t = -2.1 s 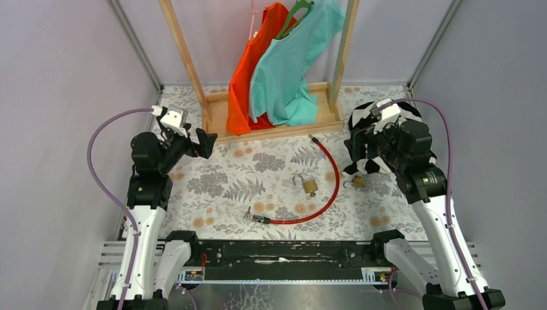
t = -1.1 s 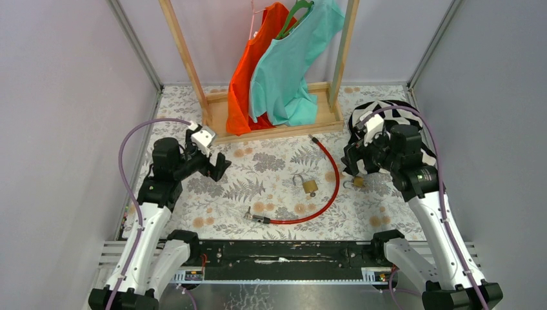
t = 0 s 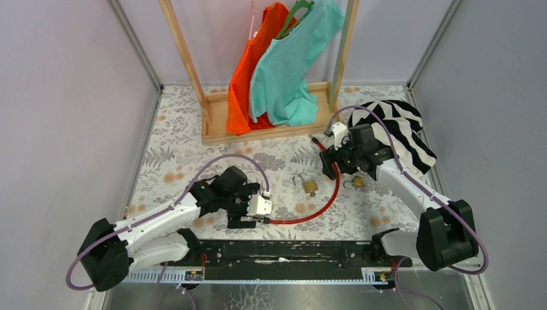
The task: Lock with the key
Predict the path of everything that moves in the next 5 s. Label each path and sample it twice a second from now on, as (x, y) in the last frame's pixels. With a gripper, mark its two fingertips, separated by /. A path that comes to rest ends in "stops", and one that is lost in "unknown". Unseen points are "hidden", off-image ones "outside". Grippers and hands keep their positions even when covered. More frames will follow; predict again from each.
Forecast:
red cable lock: (306, 190) (306, 190) (309, 187) (314, 180) (317, 177) (318, 175) (316, 171) (313, 164) (309, 158) stops
robot's left gripper: (252, 201)/(249, 226) (257, 213)/(251, 231) (259, 217)/(257, 223) (269, 193)/(268, 199) (274, 191)/(274, 197) (276, 188)/(276, 193) (274, 168)/(274, 178) (259, 138)/(264, 160) (270, 155)/(273, 168) (283, 141)/(285, 154) (288, 137)/(288, 141)
robot's right gripper: (323, 172)/(340, 159) (328, 168)/(346, 154) (326, 167)/(343, 153) (306, 187)/(311, 168) (293, 201)/(293, 183) (293, 200)/(293, 191) (290, 185)/(290, 184) (287, 163)/(288, 162) (288, 148)/(288, 147) (288, 154)/(288, 153) (287, 156)/(287, 155)

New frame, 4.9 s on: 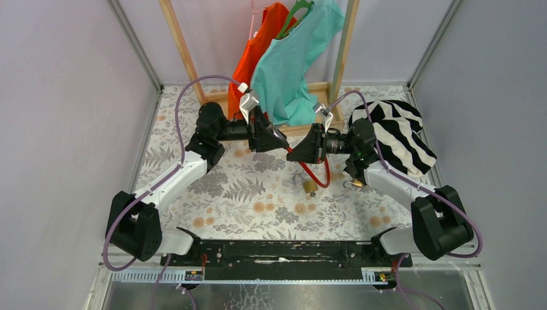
small silver keys: hidden hidden hidden hidden (273, 112) (273, 114) (273, 113) (275, 112) (284, 107) (288, 111) (292, 115)
robot's left gripper: (287, 137)/(288, 143) (285, 134)/(288, 136) (279, 130)/(289, 129) (274, 128)/(283, 131) (287, 128)/(290, 134) (292, 126)/(293, 130) (291, 133)/(291, 140) (293, 131)/(292, 135) (294, 127)/(296, 128) (290, 129)/(293, 131) (294, 132)/(297, 135)
robot's right gripper: (287, 156)/(287, 155) (287, 152)/(287, 151) (289, 149)/(290, 148) (290, 141)/(290, 140) (290, 143)/(289, 141) (289, 147)/(289, 146) (289, 146)/(289, 144) (289, 147)/(289, 145) (289, 142)/(290, 140) (291, 132)/(298, 123) (286, 122)/(296, 115)

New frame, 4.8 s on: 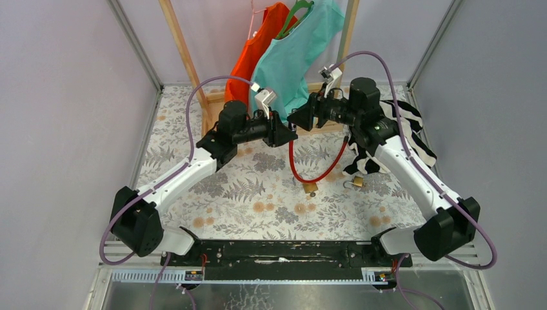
red cable lock: (313, 157) (311, 157) (312, 157) (311, 157) (311, 158) (311, 158) (309, 156) (305, 153) (302, 150) stops
small silver keys: (292, 115) (291, 116) (291, 120) (288, 125) (285, 128) (285, 128) (282, 125) (277, 118) (271, 116) (267, 116) (265, 115)
robot's left gripper: (294, 132)/(297, 134) (293, 133)/(296, 135) (285, 136)/(290, 143) (290, 139)/(293, 150) (295, 143)/(296, 151) (294, 144)/(295, 148) (290, 141)/(291, 144) (284, 137)/(286, 140) (277, 132)/(280, 135) (272, 131)/(275, 135) (272, 131)/(275, 135)
robot's right gripper: (288, 118)/(297, 110) (289, 122)/(292, 120) (289, 126)/(291, 122) (287, 133)/(287, 128) (286, 135)/(285, 130) (286, 136)/(285, 131) (286, 133)/(287, 125) (302, 127)/(309, 119) (325, 147)/(339, 143) (331, 148)/(345, 148) (335, 145)/(348, 145)

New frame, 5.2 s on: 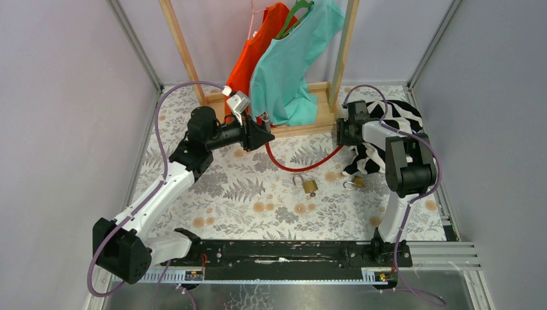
red cable lock: (300, 149) (302, 150) (301, 150) (287, 151) (288, 150) (288, 149) (289, 148) (288, 147) (288, 147) (289, 142) (289, 150)
small silver keys: (264, 115) (263, 115) (265, 113) (276, 116) (275, 114) (274, 111) (273, 108) (273, 107) (274, 106) (278, 102) (284, 109)
robot's left gripper: (271, 131)/(275, 135) (271, 131)/(275, 135) (270, 128)/(274, 131) (276, 133)/(279, 136) (277, 134)/(280, 137) (277, 129)/(282, 131) (273, 125)/(278, 127) (272, 124)/(277, 126) (272, 125)/(276, 128) (276, 112)/(280, 116) (288, 125)/(290, 130)
robot's right gripper: (338, 144)/(347, 144) (342, 142)/(346, 142) (340, 121)/(344, 120) (315, 120)/(317, 118) (313, 123)/(315, 121) (309, 120)/(312, 119) (307, 120)/(309, 120) (307, 124)/(311, 123) (308, 127)/(308, 127) (308, 102)/(308, 101) (299, 126)/(299, 126)

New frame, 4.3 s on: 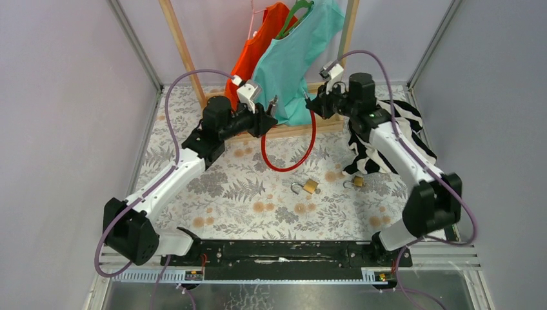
red cable lock: (289, 139) (289, 147) (289, 156) (289, 163) (289, 167) (290, 169) (294, 172) (293, 173) (289, 177) (281, 180) (274, 181)
small silver keys: (275, 99) (282, 106) (289, 113) (293, 119) (293, 123) (294, 127) (297, 130) (296, 132) (292, 135) (290, 147) (288, 157)
robot's left gripper: (273, 117)/(278, 120) (285, 122)/(288, 126) (287, 132)/(289, 137) (287, 133)/(289, 138) (288, 139)/(290, 144) (289, 143)/(291, 148) (290, 144)/(292, 149) (290, 145)/(292, 151) (288, 149)/(289, 154) (283, 154)/(284, 160) (279, 159)/(279, 166)
robot's right gripper: (308, 105)/(308, 105) (299, 121)/(299, 120) (302, 133)/(302, 133) (299, 141)/(299, 141) (297, 145)/(297, 145) (297, 147)/(297, 147) (298, 147)/(298, 147) (296, 148)/(296, 148) (293, 151)/(293, 151) (289, 157)/(289, 157) (284, 163)/(284, 162)

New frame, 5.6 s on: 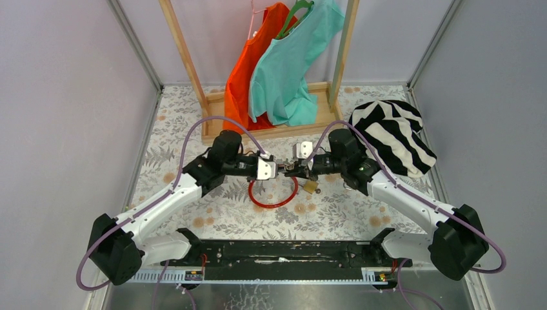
robot's left gripper: (281, 168)/(280, 175) (282, 175)/(282, 182) stops
robot's right gripper: (285, 171)/(285, 171) (287, 179)/(287, 175) (292, 185)/(293, 170) (296, 180)/(298, 166) (291, 177)/(295, 169) (290, 176)/(291, 172) (292, 172)/(292, 171) (293, 170)/(292, 169) (294, 171)/(293, 168) (300, 180)/(296, 164) (292, 175)/(292, 162)

